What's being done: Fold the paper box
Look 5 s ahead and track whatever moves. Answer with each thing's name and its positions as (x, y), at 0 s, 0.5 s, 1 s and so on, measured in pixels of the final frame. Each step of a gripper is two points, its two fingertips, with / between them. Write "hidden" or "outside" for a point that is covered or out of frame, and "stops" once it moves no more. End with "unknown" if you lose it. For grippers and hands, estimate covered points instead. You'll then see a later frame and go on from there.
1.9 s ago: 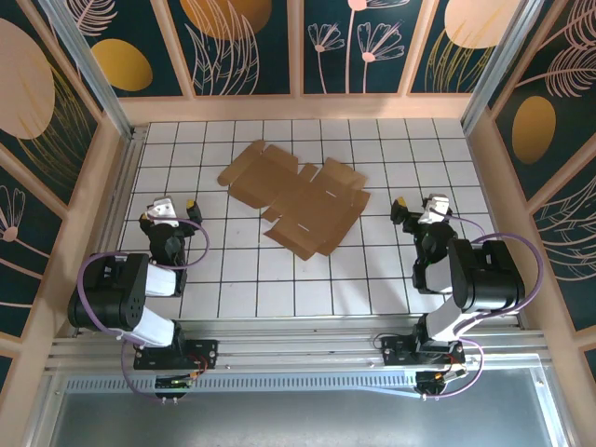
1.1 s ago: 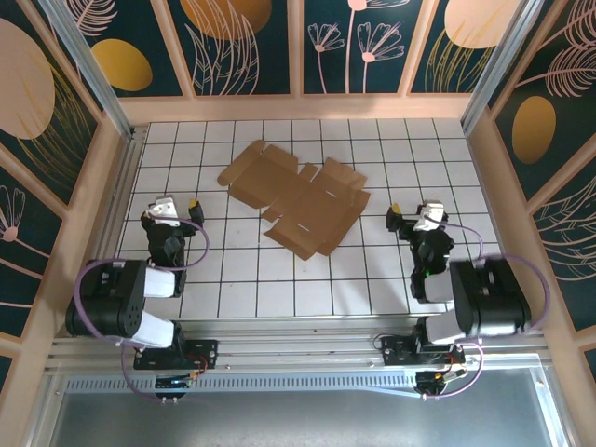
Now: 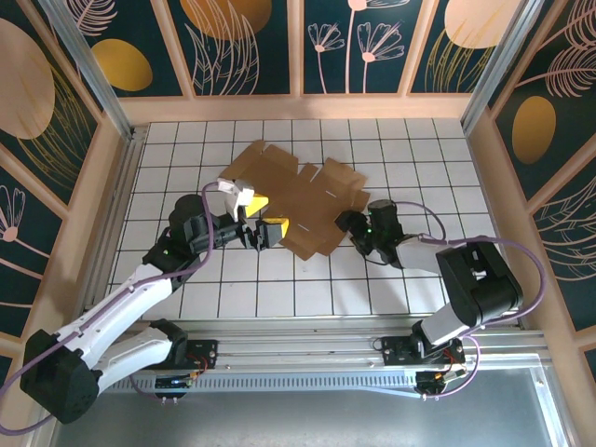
brown cardboard box blank: (296, 198) (300, 195) (305, 186) (301, 195) (300, 200) (309, 200) (318, 202) (324, 207) (330, 212) (327, 217) (319, 222)
robot's left gripper: (268, 200)/(287, 220) (248, 179)/(279, 181) (274, 141)/(295, 167) (296, 125)/(306, 157) (303, 138)/(308, 160) (303, 144)/(303, 144) (295, 139)/(295, 139) (298, 156)/(298, 156) (300, 167)/(300, 167) stops
robot's right gripper: (338, 221)/(350, 236) (351, 219)/(351, 219) (365, 189)/(365, 189) (356, 189)/(356, 189) (356, 190)/(357, 190) (353, 176)/(370, 168) (392, 150)/(417, 155) (356, 144)/(376, 143) (340, 162)/(356, 160) (343, 133)/(357, 129) (326, 176)/(331, 175)

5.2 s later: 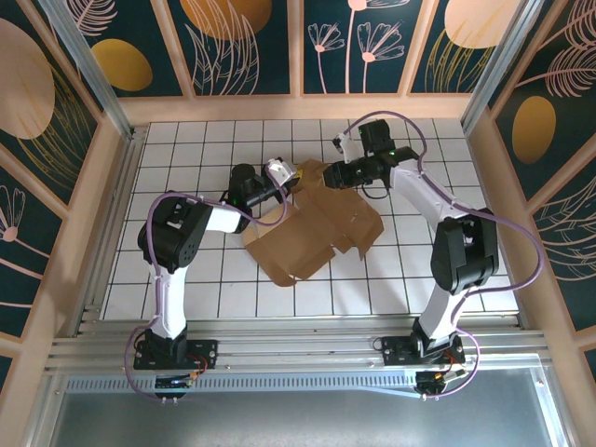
brown cardboard box blank: (316, 223) (312, 223) (310, 223) (307, 223) stops
robot's left gripper: (300, 170)/(300, 170) (299, 172)/(299, 172) (300, 174)/(300, 174) (291, 169)/(301, 182) (278, 159)/(292, 172) (290, 181)/(303, 198) (305, 170)/(314, 184) (311, 176)/(314, 181) (291, 179)/(302, 189) (288, 180)/(299, 184) (296, 190)/(304, 193)
robot's right gripper: (324, 180)/(329, 179) (345, 157)/(360, 157) (326, 182)/(335, 182) (323, 185)/(331, 184) stops

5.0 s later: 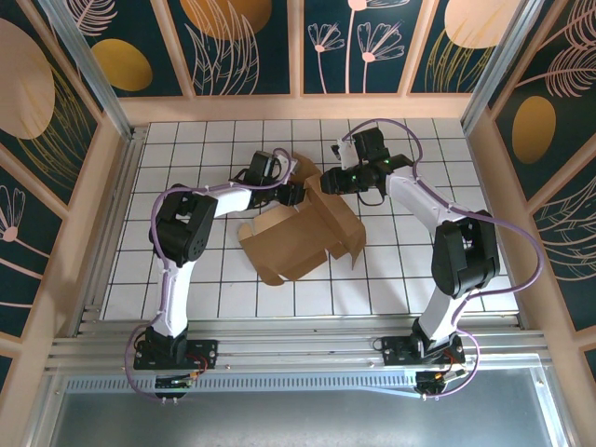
brown cardboard box blank: (304, 223) (305, 224) (304, 224) (304, 223) (304, 224) (302, 224) (301, 225) (300, 225) (298, 226) (296, 227) (292, 229)
robot's left gripper: (297, 191)/(304, 193) (304, 196)/(305, 197) (309, 197)/(312, 200) (310, 199)/(314, 202) (303, 200)/(311, 206) (274, 149)/(289, 159) (269, 155)/(280, 170) (279, 157)/(286, 172) (296, 169)/(297, 173) (301, 170)/(302, 171) (303, 174)/(303, 174)

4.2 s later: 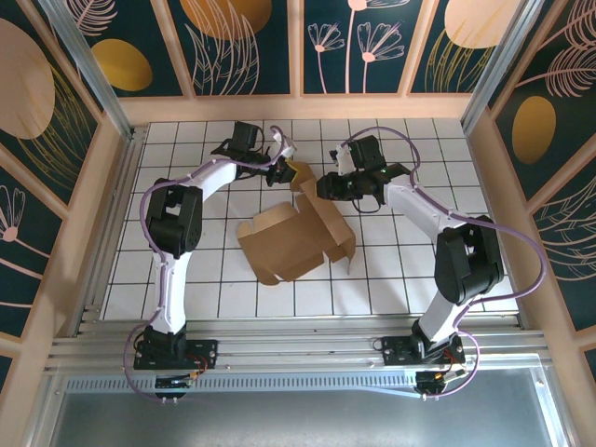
brown cardboard box blank: (298, 226) (294, 228) (290, 229) (286, 231) (280, 230) (275, 230) (264, 234) (262, 235) (302, 226) (326, 222) (344, 220)
robot's left gripper: (298, 171)/(299, 173) (302, 172)/(302, 172) (302, 178)/(303, 178) (300, 182)/(301, 181) (303, 178)/(305, 177) (301, 186)/(310, 188) (288, 180)/(299, 186) (267, 176)/(280, 184) (265, 170)/(279, 176) (280, 170)/(292, 179) (305, 166)/(315, 181)
robot's right gripper: (317, 192)/(324, 192) (316, 190)/(323, 190) (316, 192)/(323, 193) (316, 193)/(323, 194) (318, 191)/(325, 191) (321, 193)/(328, 194) (319, 202)/(331, 203) (317, 228)/(325, 228) (344, 197)/(344, 197) (377, 159)/(377, 159) (377, 176)/(377, 175)

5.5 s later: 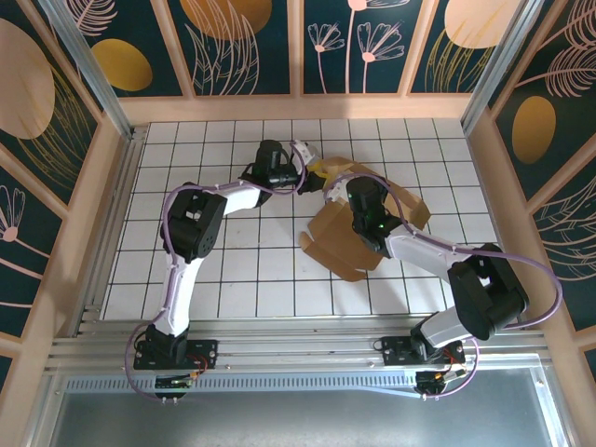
brown cardboard box blank: (362, 218) (361, 217) (358, 217) (355, 218) (346, 218) (332, 218) (331, 221) (329, 222) (327, 224) (327, 225) (332, 222)
robot's left gripper: (324, 167)/(329, 177) (331, 168)/(331, 168) (330, 170)/(330, 170) (330, 171)/(330, 171) (336, 176)/(336, 177) (344, 174)/(348, 178) (334, 167)/(343, 176) (309, 160)/(323, 167) (289, 221)/(289, 221) (297, 231)/(297, 231) (301, 225)/(301, 225)
robot's right gripper: (376, 179)/(376, 178) (339, 169)/(362, 147) (363, 170)/(382, 175) (363, 178)/(375, 182) (365, 179)/(374, 183) (366, 180)/(375, 184) (369, 181)/(377, 185) (368, 185)/(376, 189) (363, 186)/(371, 190) (351, 193)/(359, 196) (394, 172)/(406, 181)

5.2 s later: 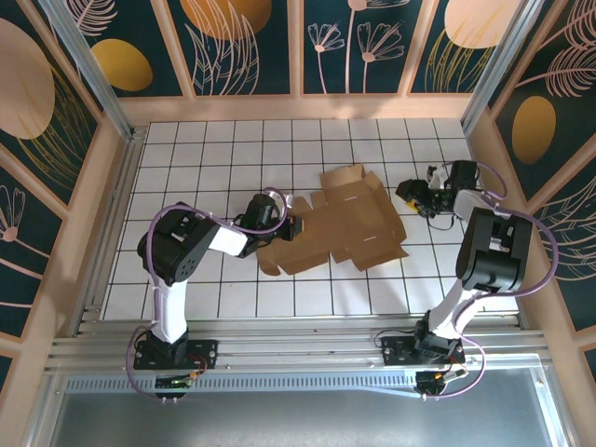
brown cardboard box blank: (334, 223) (334, 223) (332, 220) (326, 219) (316, 219) (306, 218) (300, 218) (298, 216) stops
robot's left gripper: (302, 224)/(302, 224) (302, 223)/(302, 223) (303, 224)/(303, 224) (302, 222)/(302, 222) (302, 221)/(304, 221) (293, 215)/(303, 219) (286, 177)/(297, 190) (301, 162)/(308, 178) (304, 168)/(309, 184) (303, 164)/(309, 179) (304, 160)/(310, 176)
robot's right gripper: (395, 192)/(405, 202) (394, 209)/(402, 216) (377, 207)/(384, 213) (365, 197)/(369, 202) (345, 196)/(348, 201) (336, 198)/(339, 203) (330, 199)/(334, 204) stops

